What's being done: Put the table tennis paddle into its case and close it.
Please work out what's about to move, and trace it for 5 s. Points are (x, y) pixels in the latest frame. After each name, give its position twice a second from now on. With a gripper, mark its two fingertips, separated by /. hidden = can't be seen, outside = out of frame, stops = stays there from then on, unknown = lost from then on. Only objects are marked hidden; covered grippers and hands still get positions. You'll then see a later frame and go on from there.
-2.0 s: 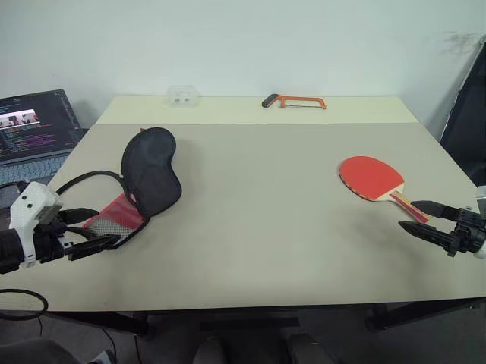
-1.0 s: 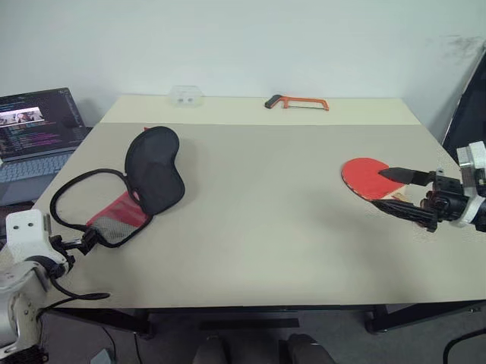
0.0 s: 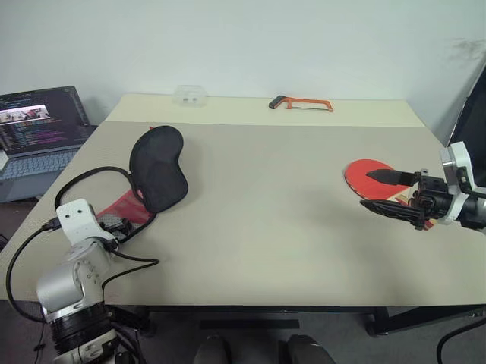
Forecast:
red and black paddle case: (128, 189) (142, 182) (186, 175) (215, 170) (224, 163) (244, 159) (273, 160) (289, 160) (291, 163) stops
red table tennis paddle: (377, 183) (388, 188) (390, 189) stops
blue and white plush zipper charm: hidden hidden hidden (208, 157) (213, 155) (223, 154) (232, 152) (240, 147) stops
left gripper: (110, 227)/(125, 225) (113, 218)/(123, 220) (139, 201)/(147, 202) (174, 197)/(181, 198) (178, 182)/(185, 184) (197, 175)/(205, 176) (234, 173)/(241, 174) (253, 172)/(260, 173) (250, 173)/(261, 176) (238, 167)/(258, 175) (232, 167)/(257, 180)
right gripper: (365, 174)/(359, 202) (370, 178)/(365, 206) (367, 172)/(359, 200) (360, 170)/(352, 198) (362, 172)/(354, 200) (368, 173)/(359, 201) (368, 175)/(359, 202) (366, 175)/(357, 202) (365, 173)/(355, 201) (367, 172)/(355, 199) (402, 163)/(377, 180)

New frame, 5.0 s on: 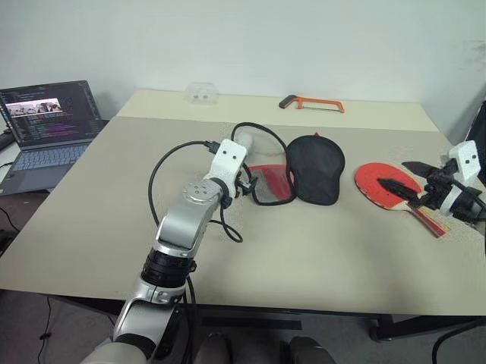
red and black paddle case: (289, 165) (289, 165) (289, 165) (289, 165) (279, 163) (286, 163) (283, 165) (281, 165) (285, 167) (292, 168) (283, 167)
red table tennis paddle: (393, 190) (393, 190) (393, 190) (393, 190) (385, 185) (391, 186) (391, 186) (391, 186) (391, 186) (398, 190) (389, 186)
blue and white plush zipper charm: (244, 145) (244, 145) (244, 145) (244, 145) (233, 144) (239, 143) (236, 143) (236, 144) (238, 146) (243, 146) (235, 146)
left gripper: (232, 167)/(257, 180) (241, 166)/(263, 185) (248, 165)/(268, 184) (279, 180)/(301, 199) (235, 172)/(254, 191) (208, 176)/(227, 196) (207, 177)/(226, 196) (212, 178)/(231, 197) (213, 179)/(232, 198) (213, 178)/(232, 198) (229, 179)/(245, 200)
right gripper: (402, 163)/(377, 180) (424, 180)/(398, 206) (406, 174)/(379, 184) (377, 169)/(354, 183) (344, 182)/(324, 188) (334, 180)/(317, 190) (331, 196)/(324, 201) (329, 180)/(323, 186) (336, 177)/(330, 181) (391, 150)/(367, 165) (438, 189)/(408, 196)

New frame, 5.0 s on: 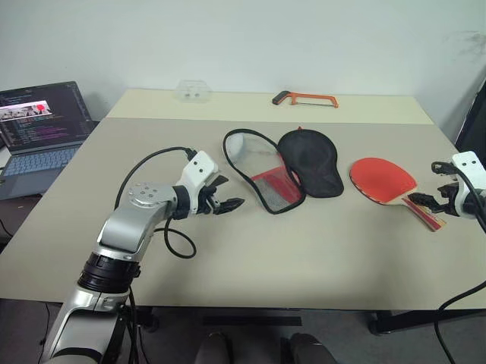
red table tennis paddle: (389, 186) (389, 186) (384, 184) (369, 141) (300, 126) (303, 143) (304, 151) (309, 152) (309, 155) (316, 155) (314, 155)
left gripper: (229, 179)/(245, 200) (230, 180)/(246, 201) (229, 180)/(245, 201) (226, 181)/(242, 202) (224, 185)/(241, 206) (221, 190)/(239, 210) (219, 189)/(238, 209) (219, 189)/(238, 209) (218, 187)/(236, 207) (214, 177)/(233, 194) (229, 165)/(244, 179)
right gripper: (438, 189)/(408, 196) (427, 202)/(400, 212) (410, 201)/(398, 208) (392, 162)/(380, 168) (319, 147)/(310, 152) (320, 161)/(311, 165) (319, 166)/(309, 170) (324, 168)/(313, 171) (335, 164)/(319, 169) (368, 133)/(341, 147) (338, 157)/(321, 183)

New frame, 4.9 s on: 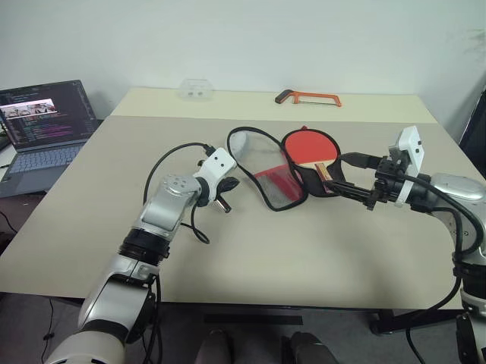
red and black paddle case: (287, 165) (298, 162) (310, 161) (315, 161) (313, 161) (306, 160) (299, 160) (296, 161) (292, 172) (285, 202) (283, 232)
red table tennis paddle: (313, 155) (319, 155) (316, 155) (314, 155) (312, 155) (305, 155) (299, 155) (295, 157) (292, 167) (285, 195) (283, 224)
blue and white plush zipper charm: (238, 144) (243, 144) (240, 144) (238, 144) (237, 144) (232, 145) (228, 146) (227, 146) (226, 147) (224, 148) (239, 166)
left gripper: (224, 167)/(239, 181) (251, 157)/(264, 169) (271, 141)/(282, 149) (246, 137)/(262, 156) (219, 149)/(239, 175) (221, 158)/(240, 185) (222, 167)/(242, 194) (222, 169)/(242, 196) (223, 172)/(243, 200) (222, 176)/(241, 204) (225, 177)/(242, 206)
right gripper: (339, 157)/(322, 183) (336, 159)/(317, 184) (353, 145)/(329, 163) (364, 148)/(348, 155) (358, 159)/(350, 163) (340, 165)/(333, 171) (322, 170)/(316, 179) (317, 179)/(311, 186) (306, 191)/(303, 203) (295, 221)/(294, 240) (301, 268)/(299, 281)

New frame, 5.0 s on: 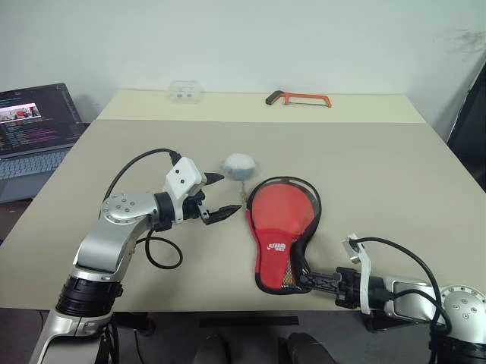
red and black paddle case: (283, 232) (284, 248) (288, 251) stops
red table tennis paddle: (283, 224) (283, 238) (288, 241) stops
blue and white plush zipper charm: (239, 166) (248, 179) (254, 177) (258, 176) (262, 176) (266, 175) (269, 175) (274, 163) (307, 167) (318, 175) (322, 182)
left gripper: (225, 177)/(242, 206) (224, 177)/(241, 206) (221, 176)/(239, 204) (229, 170)/(246, 196) (243, 169)/(258, 193) (257, 167)/(270, 189) (266, 172)/(271, 183) (275, 160)/(278, 167) (308, 165)/(311, 172) (306, 161)/(308, 174) (291, 148)/(294, 172)
right gripper: (301, 268)/(299, 281) (306, 290)/(303, 303) (351, 261)/(338, 277) (343, 227)/(328, 246) (315, 219)/(298, 237) (288, 211)/(268, 228) (284, 211)/(263, 229) (279, 215)/(257, 231) (276, 217)/(255, 234) (276, 218)/(256, 238) (279, 218)/(262, 242)

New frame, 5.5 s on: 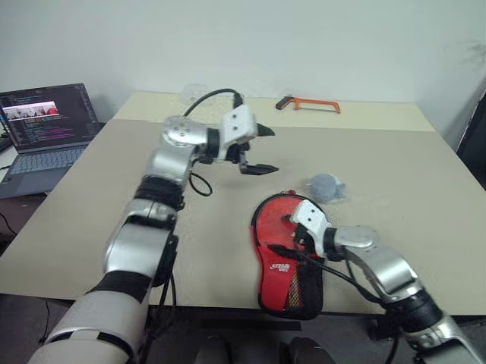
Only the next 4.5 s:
blue and white plush zipper charm: (326, 188) (326, 188) (326, 188) (331, 189) (343, 185) (355, 181) (383, 226) (368, 303) (359, 314) (368, 287)
left gripper: (276, 134)/(279, 169) (276, 175)/(284, 205) (282, 202)/(297, 226) (287, 211)/(305, 233) (290, 208)/(308, 229) (292, 205)/(311, 225) (288, 206)/(308, 226) (287, 206)/(305, 226) (285, 203)/(303, 223) (281, 204)/(294, 231)
right gripper: (282, 218)/(267, 246) (306, 202)/(292, 225) (325, 178)/(308, 193) (335, 174)/(319, 187) (344, 174)/(332, 185) (353, 174)/(346, 183) (385, 219)/(381, 230) (372, 291)/(373, 309) (362, 300)/(367, 320) (355, 270)/(370, 305)

